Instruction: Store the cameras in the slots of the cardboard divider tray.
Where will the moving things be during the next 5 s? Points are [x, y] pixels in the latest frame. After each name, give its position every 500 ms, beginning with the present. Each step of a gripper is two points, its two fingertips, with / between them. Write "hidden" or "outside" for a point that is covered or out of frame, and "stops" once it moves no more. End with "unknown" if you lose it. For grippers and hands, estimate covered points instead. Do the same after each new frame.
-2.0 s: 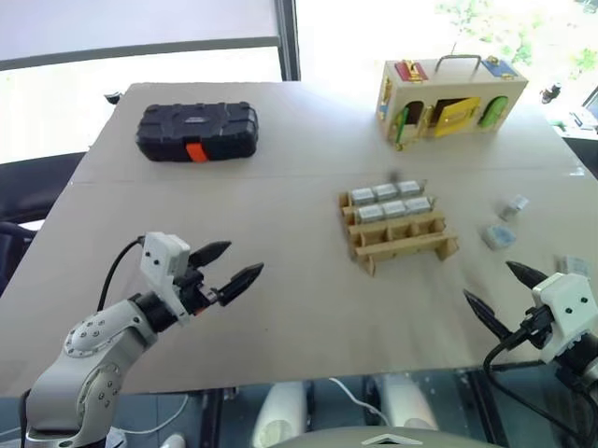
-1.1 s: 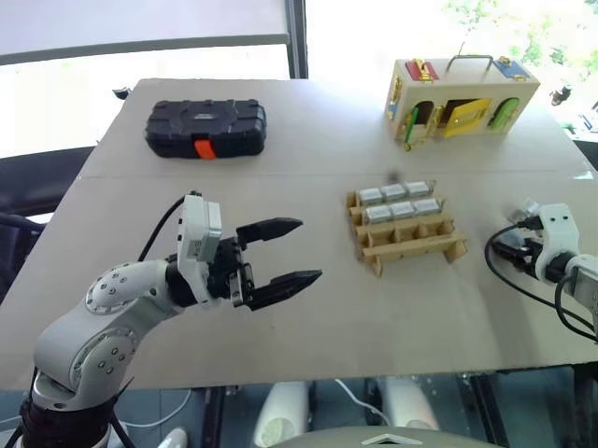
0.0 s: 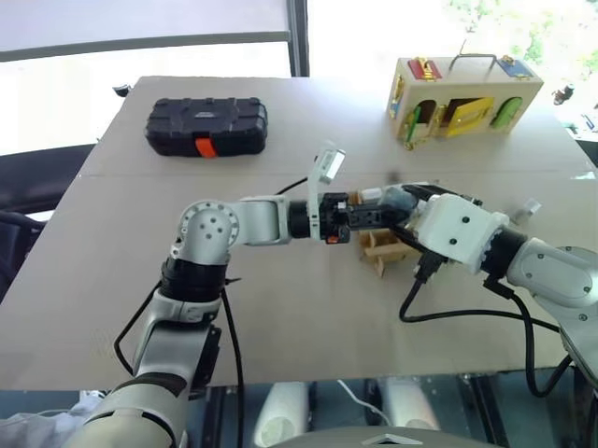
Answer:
small silver camera: [399, 201] [395, 207] [392, 225] [388, 226] [384, 228] [385, 229] [387, 229] [386, 221] stops
cardboard divider tray: [408, 229] [410, 229] [408, 228] [408, 228] [408, 228] [408, 228] [409, 228] [405, 218] stops
left gripper: [404, 210]/[409, 216] [394, 203]/[401, 220] [388, 217]/[393, 235] [384, 219]/[389, 238] [381, 221]/[384, 240] [381, 221]/[384, 240] [383, 221]/[387, 240] [383, 214]/[386, 238] [376, 187]/[392, 220] [335, 184]/[355, 212] [335, 192]/[355, 232]
right gripper: [387, 224]/[402, 187] [439, 262]/[479, 221] [463, 260]/[510, 222] [466, 273]/[514, 235] [468, 286]/[514, 246] [478, 291]/[520, 244] [504, 258]/[530, 206] [498, 259]/[520, 207] [497, 257]/[528, 218] [527, 222]/[563, 210] [514, 202]/[547, 199]

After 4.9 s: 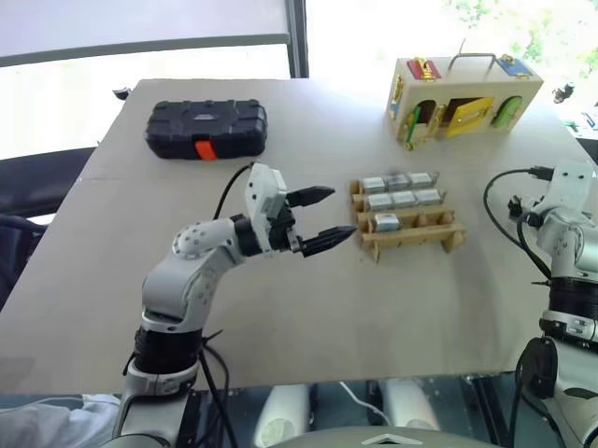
small silver camera: [526, 211] [531, 203] [444, 206] [409, 212] [409, 216] [420, 222] [411, 219] [412, 219] [401, 217] [411, 219] [414, 220]
small silver camera: hidden hidden hidden hidden hidden [592, 282] [587, 273] [589, 275] [503, 227] [378, 205] [402, 205]
left gripper: [335, 190]/[357, 228] [335, 200]/[349, 250] [319, 208]/[337, 254] [311, 216]/[332, 260] [310, 216]/[332, 260] [321, 215]/[341, 261] [340, 223]/[352, 277] [342, 228]/[352, 282] [353, 206]/[371, 230] [378, 203]/[385, 209] [400, 200]/[408, 211]
right gripper: [513, 203]/[548, 200] [520, 201]/[544, 196] [439, 212]/[448, 197] [409, 224]/[411, 201] [416, 241]/[410, 203] [470, 233]/[486, 194] [543, 248]/[578, 244] [560, 272]/[596, 268] [489, 231]/[515, 214] [371, 226]/[381, 190] [419, 228]/[438, 190]

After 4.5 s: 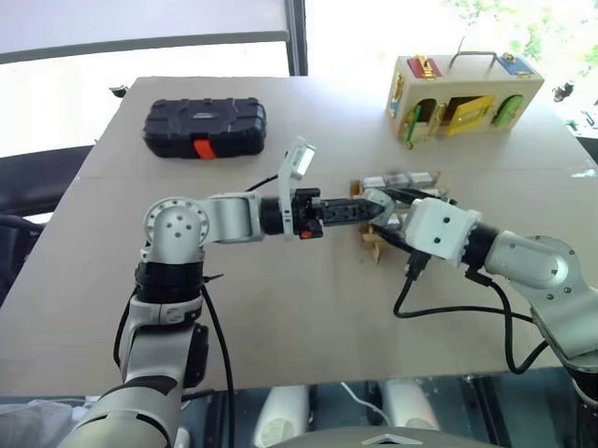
small silver camera: [378, 205] [402, 205] [425, 204] [438, 203] [442, 210] [444, 219] stops
left gripper: [378, 203]/[385, 209] [400, 200]/[408, 211] [422, 197]/[432, 212] [434, 195]/[443, 213] [437, 203]/[442, 221] [435, 157]/[449, 179] [397, 167]/[411, 193] [350, 196]/[362, 225] [303, 224]/[313, 257] [305, 227]/[316, 259] [310, 237]/[323, 268]
right gripper: [371, 226]/[381, 190] [419, 228]/[438, 190] [467, 229]/[495, 190] [502, 240]/[536, 200] [505, 245]/[541, 206] [503, 248]/[540, 210] [486, 243]/[513, 207] [465, 236]/[480, 203] [444, 229]/[447, 199] [436, 224]/[440, 210] [438, 227]/[439, 209]

